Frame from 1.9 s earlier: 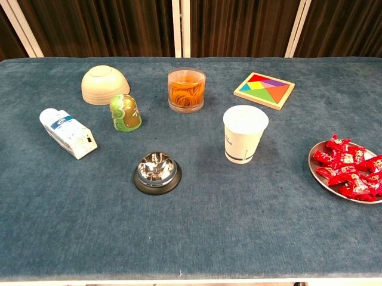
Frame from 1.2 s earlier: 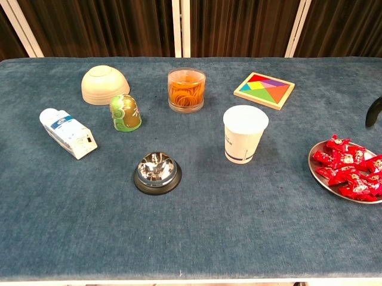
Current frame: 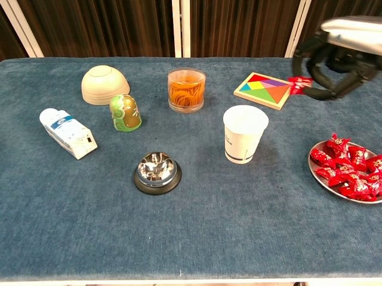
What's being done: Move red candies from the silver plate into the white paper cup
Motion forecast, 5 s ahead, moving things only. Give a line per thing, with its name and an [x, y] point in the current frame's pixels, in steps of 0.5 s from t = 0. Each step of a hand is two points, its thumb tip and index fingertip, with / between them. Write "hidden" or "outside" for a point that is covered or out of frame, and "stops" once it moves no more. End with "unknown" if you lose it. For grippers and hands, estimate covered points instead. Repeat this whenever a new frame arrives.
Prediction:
red wrapped candy: [356, 182] [356, 182] [356, 182] [356, 182] [352, 179] [347, 136] [286, 83] [246, 112] [244, 127] [242, 135] [242, 135]
red wrapped candy: [330, 176] [330, 176] [330, 176] [330, 176] [330, 176] [330, 176] [330, 176] [330, 176] [330, 176] [330, 175] [326, 164]
five-fingered robot hand: [304, 90]/[298, 76] [261, 109]/[246, 95] [295, 119]/[264, 67] [357, 183]/[325, 143] [358, 188]/[340, 168] [348, 145]/[337, 132] [286, 92]/[278, 80] [260, 123]/[246, 109] [313, 152]/[293, 130] [344, 177]/[321, 152] [334, 172]/[317, 154]

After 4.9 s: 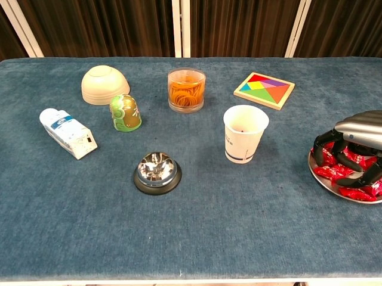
red wrapped candy: [328, 174] [316, 126] [260, 111] hidden hidden hidden hidden hidden hidden hidden hidden
red wrapped candy: [344, 169] [344, 169] [344, 169] [344, 169] [344, 169] [342, 170] [333, 141] [284, 112] [250, 120] [246, 130] [245, 131]
five-fingered robot hand: [337, 182]/[319, 163] [322, 133]/[310, 118] [263, 117]/[255, 104] [291, 116]/[274, 89] [349, 150]/[329, 122] [361, 173]/[348, 155] [344, 144]/[337, 132] [294, 113]/[291, 104] [257, 110]/[253, 102] [292, 126]/[284, 113] [345, 148]/[332, 133]

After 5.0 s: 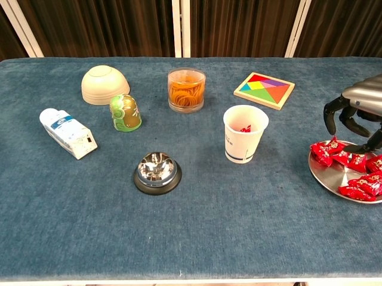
red wrapped candy: [321, 155] [320, 155] [320, 155] [315, 140] [275, 93] [238, 114] [237, 124] [237, 127] stops
red wrapped candy: [334, 147] [333, 147] [332, 147] [332, 148] [332, 147] [332, 147] [332, 147] [332, 147] [332, 147] [334, 144] [332, 111]
five-fingered robot hand: [345, 148]/[332, 133] [336, 158]/[322, 140] [329, 163]/[317, 145] [321, 148]/[313, 131] [279, 102]/[272, 83] [246, 120]/[236, 104] [319, 134]/[306, 116] [349, 145]/[337, 128] [343, 150]/[333, 134] [334, 148]/[332, 138] [328, 119]/[334, 110]

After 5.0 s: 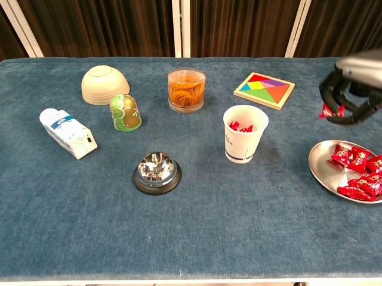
red wrapped candy: [332, 111] [280, 119] [248, 123] stops
red wrapped candy: [358, 159] [358, 159] [358, 159] [358, 159] [358, 159] [355, 161] [346, 164] [337, 165] [335, 149] [299, 109] [255, 102]
red wrapped candy: [341, 155] [341, 155] [341, 155] [341, 155] [341, 155] [339, 154] [330, 157] [321, 160] [317, 162] stops
five-fingered robot hand: [328, 119]/[334, 110] [277, 115]/[276, 107] [273, 112]/[265, 99] [354, 131]/[342, 110] [371, 157]/[360, 138] [365, 166]/[352, 148] [356, 169]/[342, 151] [346, 170]/[333, 156] [344, 155]/[331, 142] [305, 116]/[295, 101] [262, 109]/[252, 95]

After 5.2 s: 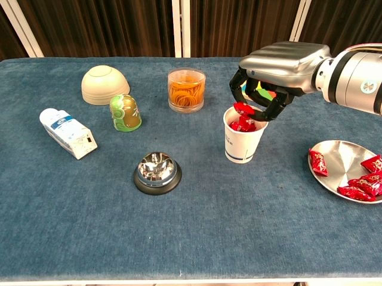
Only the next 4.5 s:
red wrapped candy: [244, 109] [243, 127] stops
red wrapped candy: [318, 163] [318, 163] [318, 163] [319, 163] [320, 164] [320, 156] [292, 123] [246, 104] [234, 112] [237, 118]
five-fingered robot hand: [251, 116]/[241, 103] [277, 119]/[267, 104] [347, 151]/[331, 133] [333, 166]/[316, 149] [333, 169]/[317, 153] [329, 159]/[318, 148] [299, 127]/[291, 116] [253, 107]/[246, 98] [241, 109]/[234, 103] outside

